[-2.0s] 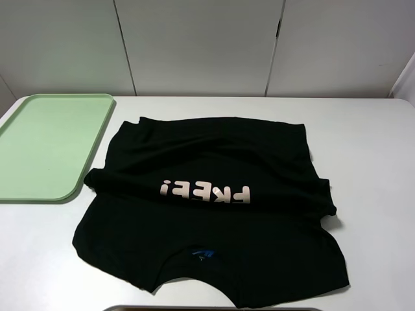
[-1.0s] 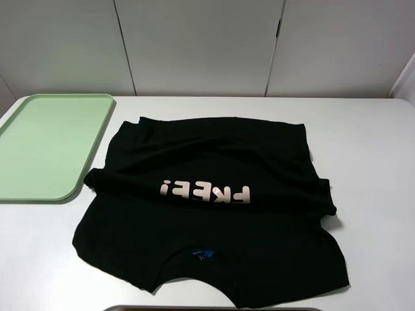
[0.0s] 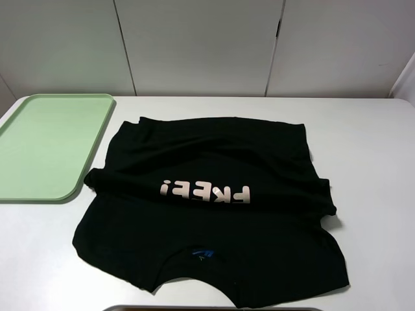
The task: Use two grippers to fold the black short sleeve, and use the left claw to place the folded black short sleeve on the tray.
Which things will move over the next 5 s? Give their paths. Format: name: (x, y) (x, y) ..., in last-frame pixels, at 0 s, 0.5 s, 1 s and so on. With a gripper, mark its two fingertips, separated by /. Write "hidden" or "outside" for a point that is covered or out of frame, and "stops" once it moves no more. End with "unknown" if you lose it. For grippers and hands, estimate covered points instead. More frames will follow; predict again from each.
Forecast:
left gripper: outside outside (0, 162)/(29, 153) (2, 211)/(56, 206) (53, 215)/(85, 208) (79, 214)/(104, 209) (99, 213)/(121, 210) (113, 212)/(132, 211) (112, 211)/(132, 210) (115, 210)/(128, 209) (116, 209)/(123, 208)
right gripper: outside outside (399, 157)/(332, 137) (321, 201)/(288, 185) (299, 197)/(277, 187) (298, 203)/(280, 194) (301, 211)/(285, 202) (301, 219)/(286, 209) (300, 225)/(284, 215) (300, 229)/(286, 219) (299, 229)/(293, 224)

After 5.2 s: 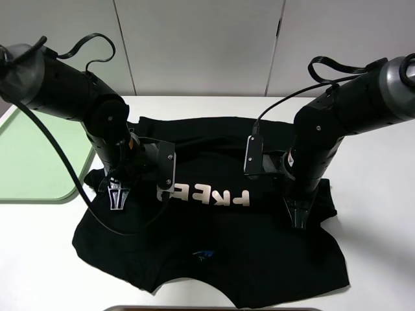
black short-sleeve shirt: (213, 204) (210, 195) (207, 186) (219, 145) (217, 75) (215, 72) (216, 77) (220, 90) (218, 102) (229, 92) (234, 110)
left gripper: (117, 209)/(121, 208) (104, 199)/(109, 197) (92, 188)/(97, 187) (63, 136)/(70, 134) (44, 32)/(51, 31) outside outside outside outside (108, 38)/(113, 37) (141, 98)/(145, 96)
right gripper: (299, 229)/(296, 225) (302, 204)/(299, 201) (305, 179)/(302, 176) (325, 144)/(320, 141) (342, 52)/(337, 50) outside outside outside outside (350, 51)/(346, 49) (323, 99)/(320, 96)

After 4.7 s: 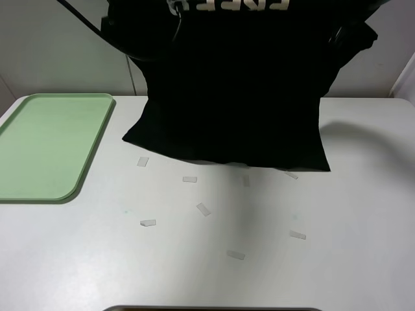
black short-sleeve shirt: (237, 83) (232, 129) (237, 107) (240, 118) (233, 130) (229, 134) stops
left gripper: (137, 55)/(141, 54) (144, 128)/(147, 125) (150, 102)/(154, 100) (148, 117)/(152, 115) (132, 133)/(145, 130) (109, 119)/(130, 111) (61, 94)/(89, 89) outside outside outside outside
right gripper: (336, 58)/(332, 56) (315, 126)/(311, 123) (319, 91)/(316, 88) (319, 108)/(315, 105) (325, 128)/(317, 122) (353, 115)/(335, 111) (370, 99)/(347, 102) (371, 105)/(348, 113) (373, 109)/(349, 120) (375, 105)/(348, 118) (373, 102)/(338, 114)

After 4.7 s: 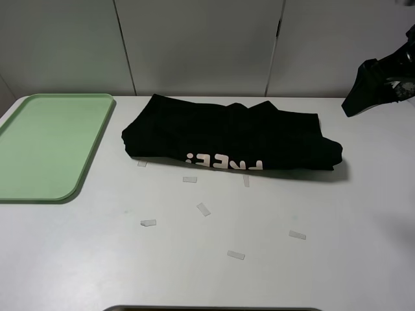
black short-sleeve shirt: (228, 135) (228, 135) (228, 135) (228, 135) (228, 135) (229, 135) (239, 135) (279, 133) (317, 132) (315, 138) (305, 141)
right gripper: (376, 102)/(347, 116) (371, 102)/(332, 113) (361, 107)/(317, 111) (341, 126)/(306, 119) (329, 138)/(307, 131) (321, 138)/(308, 134) (322, 132)/(318, 130) (359, 111)/(354, 109) (388, 95)/(383, 93) (376, 109)/(369, 108) (359, 112)/(339, 115)

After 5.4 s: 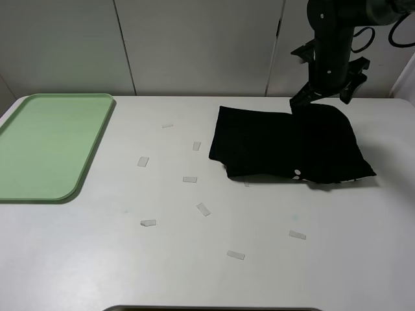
right gripper: (346, 103)/(296, 114) (350, 70)/(308, 92) (346, 103)/(311, 114) (341, 135)/(314, 137) (364, 140)/(339, 141) (392, 138)/(371, 140) (414, 136)/(394, 140) outside outside outside outside

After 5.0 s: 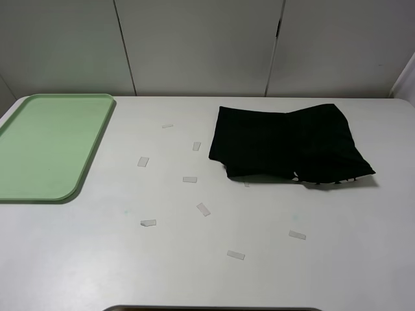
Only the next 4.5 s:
left gripper: outside outside outside outside (109, 117)/(57, 115) (188, 128)/(146, 124) (229, 135)/(197, 135) (236, 148)/(204, 148) (242, 146)/(211, 149) (237, 147)/(223, 148)

